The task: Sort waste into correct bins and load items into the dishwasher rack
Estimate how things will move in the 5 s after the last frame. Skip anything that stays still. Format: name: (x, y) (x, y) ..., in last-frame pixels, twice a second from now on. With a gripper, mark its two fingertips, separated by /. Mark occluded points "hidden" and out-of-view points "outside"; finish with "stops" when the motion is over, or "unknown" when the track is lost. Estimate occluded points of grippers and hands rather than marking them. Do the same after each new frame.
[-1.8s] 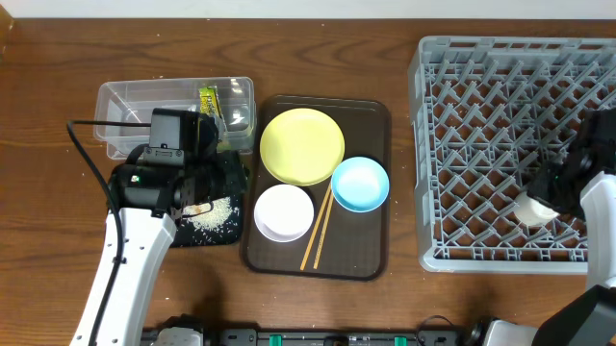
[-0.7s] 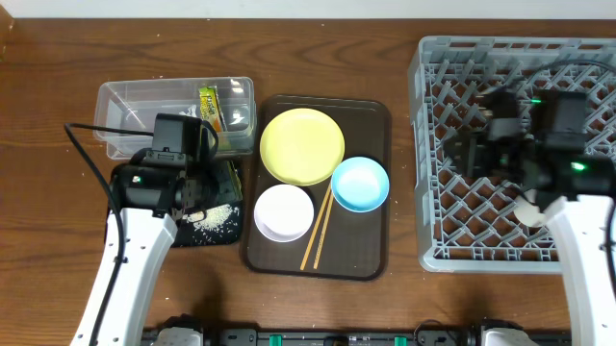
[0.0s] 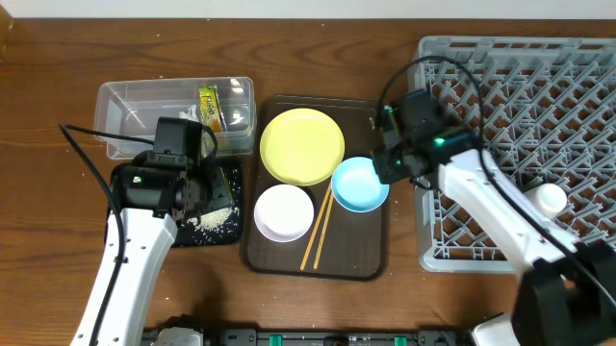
light blue bowl: (360, 185) (360, 185) (403, 131) (446, 78) (491, 44) (484, 54) (472, 65) (459, 86) (451, 100) stops
robot's left gripper: (200, 198)/(226, 191) (199, 198)/(225, 191) (199, 198)/(225, 190) (199, 198)/(225, 191) (199, 199)/(225, 191) (199, 199)/(225, 191) (199, 199)/(225, 191) (199, 199)/(225, 191) (199, 202)/(225, 194) (174, 216)/(201, 204) (155, 223)/(185, 205)
robot's right gripper: (376, 164)/(393, 159) (381, 172)/(385, 171) (400, 147)/(400, 147) (493, 74)/(493, 74) (531, 44)/(531, 44) (503, 51)/(503, 51) (490, 65)/(490, 65) (476, 90)/(476, 90) (475, 91)/(498, 88) (382, 134)/(400, 127) (314, 191)/(330, 181)

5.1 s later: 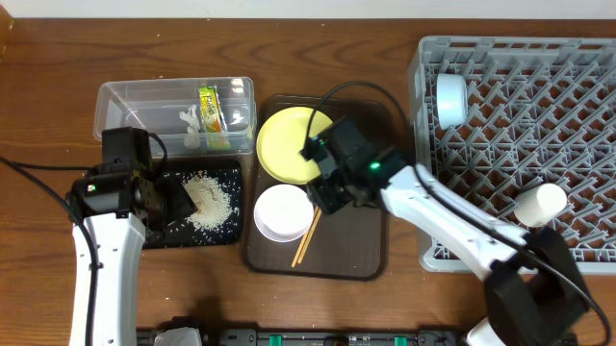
pale pink bowl: (284, 212) (289, 217) (295, 209) (353, 175) (445, 128) (536, 82) (567, 62) (558, 59) (545, 60) (526, 63) (509, 75)
robot's right gripper: (310, 199)/(324, 190) (311, 205)/(314, 203) (314, 202)/(314, 202) (345, 165)/(345, 165) (493, 79)/(493, 79) (592, 60)/(592, 60) (574, 69)/(574, 69) (575, 59)/(575, 59) (561, 61)/(561, 61) (539, 67)/(539, 67) (525, 87)/(525, 87)

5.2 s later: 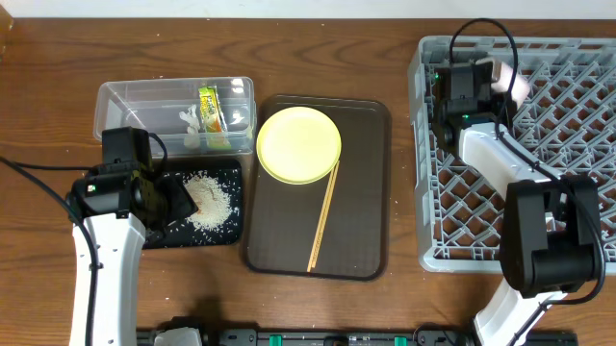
pale pink bowl: (503, 83) hidden (493, 90) stops
wooden chopstick: (326, 214) (326, 214) (326, 214) (326, 214) (326, 214) (326, 214) (326, 214) (324, 213) (325, 213) (334, 214) (358, 207)
robot's right gripper: (515, 106)/(515, 106) (493, 97)/(524, 99) (382, 121)/(406, 113) (334, 184)/(355, 180) (324, 215)/(345, 212) (328, 217)/(349, 214) (327, 214)/(348, 212) (327, 212)/(348, 210) (322, 208)/(343, 207) (332, 215)/(350, 213) (357, 212)/(357, 212)

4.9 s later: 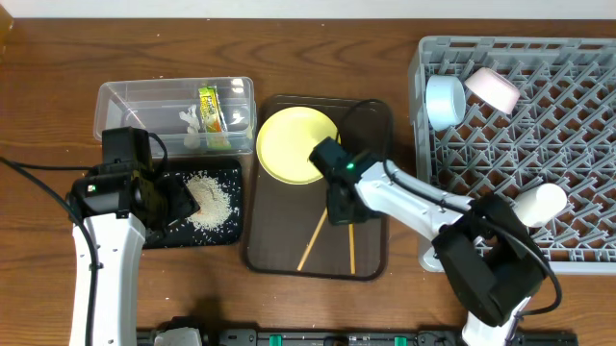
wooden chopstick: (349, 213) (391, 181) (437, 178) hidden hidden hidden hidden hidden hidden hidden hidden
wooden chopstick: (321, 220) (327, 222) (327, 222) (327, 222) (327, 222) (327, 222) (327, 222) (337, 216) (363, 198) (398, 186) (434, 178)
robot's right gripper: (353, 215)/(353, 215) (393, 177)/(393, 177) (461, 166)/(461, 166) (445, 171)/(451, 171) (429, 151)/(443, 150) (350, 183)/(367, 179) (328, 216)/(347, 215) (336, 219)/(339, 219) (365, 204)/(365, 204) (433, 165)/(433, 165) (444, 174)/(445, 174)

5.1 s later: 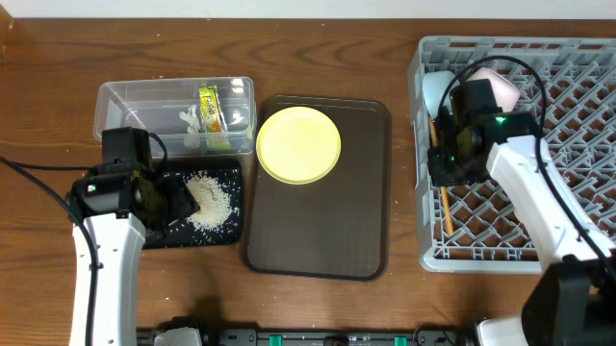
yellow plate: (298, 145) (298, 145) (298, 145) (312, 144) (326, 143) (340, 141) (464, 113) (484, 126) (504, 139) (512, 149) (508, 148)
robot's right gripper: (441, 176)/(445, 175) (436, 169)/(446, 168) (372, 118)/(389, 113) (333, 147)/(349, 144) (341, 160)/(344, 159) (389, 128)/(389, 128) (519, 109)/(519, 109) (584, 122)/(584, 122) (591, 130)/(591, 130) (539, 132)/(556, 131) (497, 114)/(543, 117)

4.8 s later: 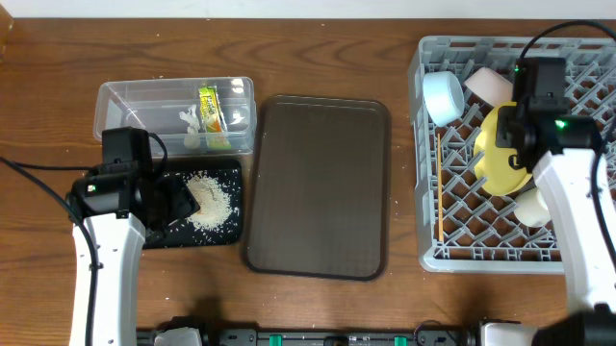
robot's left gripper: (154, 224)/(188, 204) (190, 183)/(224, 173) (205, 221)/(240, 216) (175, 222)/(225, 223) (170, 225)/(222, 225) stops
robot's right gripper: (517, 123)/(552, 125) (452, 125)/(505, 120) (446, 159)/(497, 159) (454, 189)/(509, 187) (452, 222)/(505, 220) (453, 228)/(507, 228) (452, 205)/(507, 199) (452, 192)/(509, 184) (450, 198)/(504, 194) stops

